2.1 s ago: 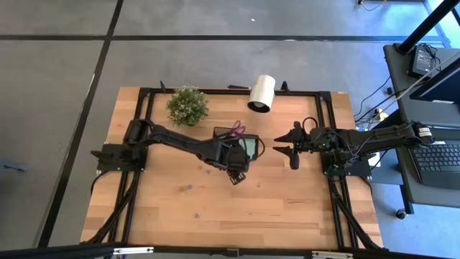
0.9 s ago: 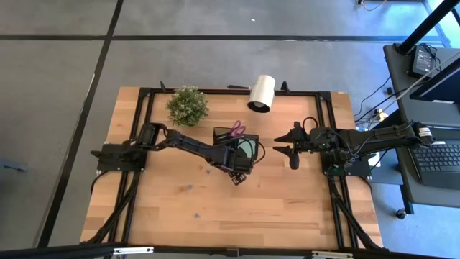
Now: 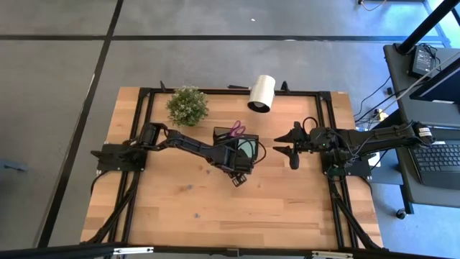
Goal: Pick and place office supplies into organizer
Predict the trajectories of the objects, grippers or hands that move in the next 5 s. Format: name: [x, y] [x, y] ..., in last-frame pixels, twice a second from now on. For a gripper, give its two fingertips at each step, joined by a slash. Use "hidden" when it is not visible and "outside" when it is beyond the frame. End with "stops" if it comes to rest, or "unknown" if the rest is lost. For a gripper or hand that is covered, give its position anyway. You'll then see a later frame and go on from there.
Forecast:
robot's left gripper: [232, 166]/[235, 170] [232, 166]/[234, 169] [234, 165]/[235, 168] [233, 162]/[234, 164] [228, 148]/[229, 151] [226, 147]/[228, 150] [227, 149]/[229, 153] [237, 161]/[236, 166] [249, 170]/[243, 173] stops

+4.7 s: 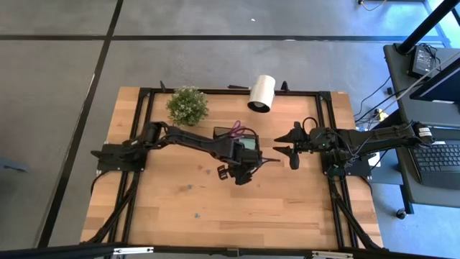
robot's left gripper: [248, 171]/[242, 173] [246, 173]/[240, 175] [245, 172]/[240, 174] [242, 174]/[238, 176] [240, 177]/[235, 179] [237, 180]/[233, 182] [236, 181]/[233, 183] [239, 182]/[237, 184] [238, 172]/[236, 174] [231, 150]/[231, 152] [221, 150]/[221, 152]

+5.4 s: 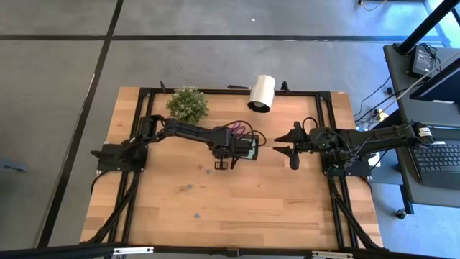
robot's left gripper: [222, 147]/[222, 151] [221, 147]/[221, 153] [220, 157]/[222, 162] [209, 167]/[212, 173] [207, 168]/[209, 174] [207, 168]/[209, 173] [207, 168]/[209, 174] [203, 169]/[205, 174] stops

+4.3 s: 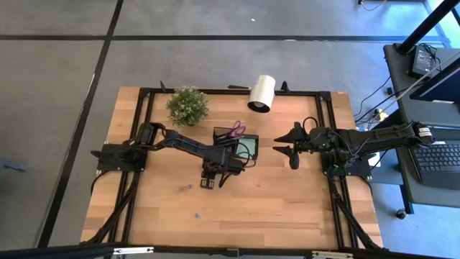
robot's left gripper: [206, 169]/[205, 174] [207, 168]/[204, 172] [207, 169]/[205, 171] [206, 170]/[205, 172] [223, 155]/[223, 157] [222, 143]/[223, 146] [222, 143]/[223, 147] [212, 149]/[214, 155] [206, 166]/[204, 171] [201, 168]/[199, 173] [204, 168]/[200, 174]

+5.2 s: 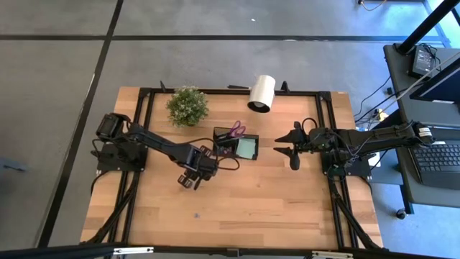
robot's left gripper: [202, 166]/[198, 173] [205, 166]/[200, 173] [202, 167]/[198, 173] [201, 168]/[198, 172] [201, 169]/[196, 173] [199, 169]/[194, 172] [200, 171]/[196, 172] [206, 173]/[204, 174] [226, 157]/[225, 160] [224, 149]/[224, 152] [223, 149]/[223, 153]

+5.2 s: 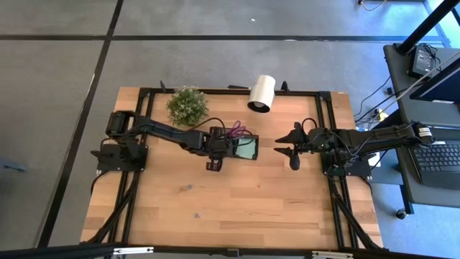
robot's left gripper: [222, 147]/[222, 151] [217, 161]/[217, 168] [192, 179]/[195, 186] [187, 181]/[191, 187] [186, 183]/[188, 190] [188, 183]/[191, 190] [190, 181]/[192, 188] [190, 183]/[191, 187] [189, 184]/[191, 188] [190, 185]/[190, 186] [210, 183]/[210, 185]

